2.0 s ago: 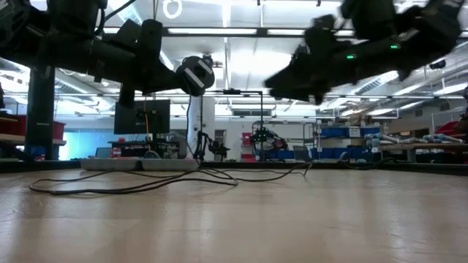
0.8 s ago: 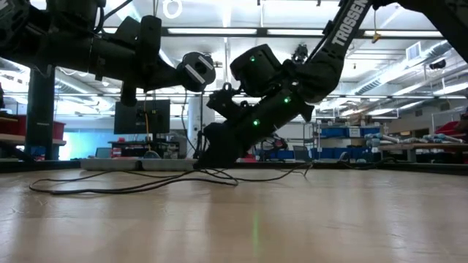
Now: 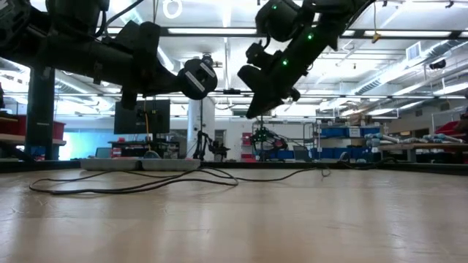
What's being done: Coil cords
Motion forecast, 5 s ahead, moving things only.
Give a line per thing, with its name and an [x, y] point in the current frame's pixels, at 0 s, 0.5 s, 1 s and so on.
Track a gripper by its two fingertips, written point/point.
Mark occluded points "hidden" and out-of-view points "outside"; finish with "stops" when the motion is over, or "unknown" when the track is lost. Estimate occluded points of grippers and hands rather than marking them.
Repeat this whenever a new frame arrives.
black spool: [197, 79] [193, 96] [198, 90] [200, 76] [203, 64] [205, 56] [205, 45] [206, 42] [206, 42] [206, 39] [206, 45]
black cord: [179, 175] [181, 173] [181, 172] [174, 175] [170, 176] [170, 175] [170, 174] [170, 174] [170, 174] [170, 174] [175, 174]
robot's left gripper: [188, 85]/[188, 85] [183, 101]/[183, 101] [189, 93]/[189, 93] [193, 79]/[193, 79] [198, 72]/[198, 72] [196, 62]/[196, 62] [196, 52]/[196, 52] [196, 49]/[196, 49] [196, 49]/[196, 49] [197, 46]/[197, 46] [196, 52]/[196, 52]
robot's right gripper: [249, 117]/[249, 117] [231, 82]/[231, 82] [188, 69]/[188, 69] [186, 75]/[187, 76] [202, 105]/[206, 108] [264, 158]/[268, 156] [277, 101]/[280, 105] [212, 116]/[215, 118] [194, 121]/[201, 121] [188, 114]/[191, 114] [210, 134]/[210, 134]

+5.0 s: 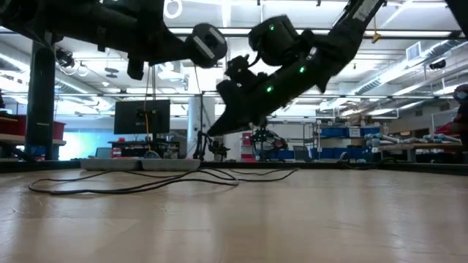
black spool: [206, 45] [200, 75] [196, 76] [195, 68] [197, 56] [199, 47] [201, 38] [198, 44] [196, 49] [194, 76] [193, 86]
black cord: [175, 174] [180, 172] [175, 171] [169, 172] [166, 172] [165, 172] [165, 171] [165, 172] [167, 172] [175, 168] [176, 163]
robot's left gripper: [196, 52]/[196, 52] [189, 80]/[189, 80] [185, 81]/[185, 81] [187, 71]/[187, 71] [187, 55]/[187, 55] [180, 55]/[180, 55] [192, 48]/[192, 48] [190, 53]/[190, 53] [189, 53]/[189, 53] [184, 83]/[184, 83] [183, 92]/[183, 92]
robot's right gripper: [210, 134]/[210, 134] [237, 77]/[237, 77] [183, 56]/[184, 56] [188, 81]/[190, 83] [205, 107]/[207, 110] [251, 103]/[253, 107] [199, 103]/[206, 106] [193, 116]/[199, 119] [205, 135]/[205, 135] [231, 102]/[231, 102] [208, 58]/[208, 58]

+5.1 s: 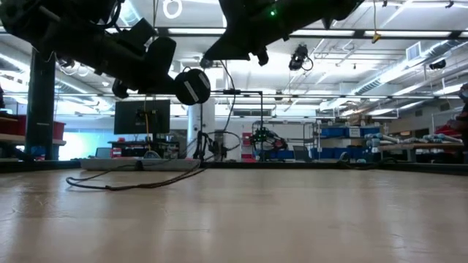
black spool: [192, 87] [194, 81] [196, 76] [200, 67] [202, 60] [204, 56] [204, 54] [205, 52] [210, 59] [217, 70] [224, 80]
black cord: [175, 162] [171, 164] [167, 169] [164, 168] [164, 168] [164, 167] [165, 167] [165, 167] [173, 168] [184, 169] [194, 169]
robot's left gripper: [183, 91]/[183, 91] [185, 86]/[185, 86] [187, 80]/[187, 80] [193, 69]/[193, 69] [195, 65]/[195, 65] [196, 59]/[196, 59] [197, 52]/[197, 52] [197, 55]/[197, 55] [190, 86]/[190, 86] [192, 94]/[192, 94] [217, 83]/[217, 83]
robot's right gripper: [206, 56]/[206, 56] [182, 58]/[182, 58] [173, 88]/[175, 89] [210, 142]/[214, 143] [204, 124]/[208, 127] [204, 119]/[208, 122] [197, 105]/[200, 108] [202, 121]/[202, 121] [236, 97]/[236, 97] [218, 65]/[218, 65] [216, 68]/[217, 68]

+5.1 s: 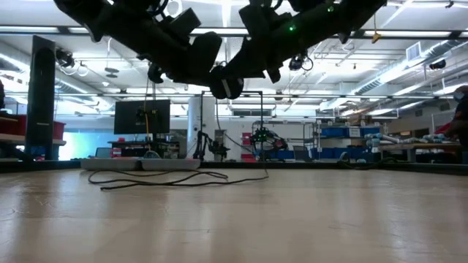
black spool: [225, 82] [223, 74] [221, 66] [219, 58] [219, 58] [219, 61] [220, 70] [223, 77] [223, 75] [223, 73] [224, 65]
black cord: [196, 169] [195, 169] [195, 169] [195, 169] [195, 169] [197, 169] [202, 167] [204, 164] [201, 163] stops
robot's left gripper: [216, 84]/[216, 84] [210, 86]/[210, 86] [208, 69]/[208, 69] [209, 65]/[209, 65] [209, 66]/[209, 66] [209, 66]/[209, 66] [209, 78]/[209, 78] [212, 88]/[212, 88] [210, 87]/[210, 87] [213, 81]/[213, 81] [216, 75]/[216, 75]
robot's right gripper: [220, 74]/[221, 75] [290, 104]/[290, 104] [261, 109]/[262, 110] [214, 119]/[218, 120] [207, 126]/[216, 127] [218, 135]/[219, 135] [240, 90]/[241, 90] [234, 66]/[234, 66] [235, 55]/[235, 55] [204, 47]/[205, 48] [211, 91]/[214, 93]

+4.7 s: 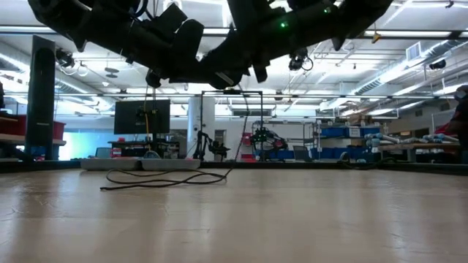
black spool: [223, 71] [224, 63] [224, 63] [223, 62] [222, 61] [223, 59] [222, 67] [217, 82] [214, 85] [212, 77] [203, 73]
black cord: [197, 162] [200, 162] [199, 162] [199, 162] [197, 162] [196, 162] [208, 161] [212, 158] [203, 154] stops
robot's left gripper: [214, 80]/[214, 80] [217, 73]/[217, 73] [215, 73]/[215, 73] [215, 73]/[215, 73] [215, 73]/[215, 73] [215, 70]/[215, 70] [212, 81]/[212, 81] [206, 98]/[206, 98] [205, 96]/[205, 96] [206, 89]/[206, 89] [194, 88]/[194, 88]
robot's right gripper: [201, 65]/[202, 66] [227, 114]/[230, 115] [247, 121]/[250, 124] [238, 115]/[241, 119] [241, 118]/[241, 118] [219, 126]/[219, 126] [247, 134]/[248, 134] [239, 91]/[239, 91] [210, 57]/[210, 58] [194, 79]/[198, 85] [220, 92]/[223, 96]

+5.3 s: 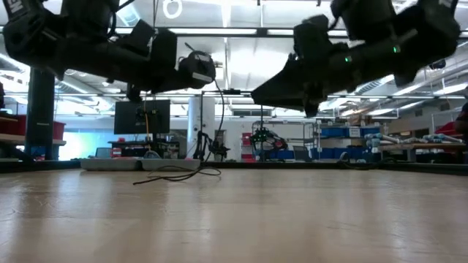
black spool: [197, 70] [200, 67] [200, 66] [201, 77] [202, 88] [207, 88] [211, 72] [210, 62] [206, 64] [202, 67] [200, 68]
black cord: [205, 151] [205, 150] [205, 150] [207, 149] [209, 148] [204, 142] [201, 137] [205, 133] [222, 133] [239, 132] [249, 131]
robot's left gripper: [193, 84]/[193, 84] [196, 80]/[196, 80] [196, 79]/[196, 79] [202, 74]/[202, 74] [195, 102]/[195, 101] [200, 100]/[200, 100] [205, 86]/[205, 86] [209, 68]/[209, 68] [213, 60]/[213, 60] [207, 72]/[207, 72] [198, 78]/[198, 78]
robot's right gripper: [252, 96]/[254, 101] [218, 95]/[222, 100] [216, 110]/[216, 110] [216, 144]/[216, 144] [230, 95]/[230, 95] [212, 63]/[212, 63] [205, 52]/[210, 60] [216, 77]/[221, 83] [212, 68]/[215, 71] [249, 114]/[249, 114] [309, 109]/[310, 109]

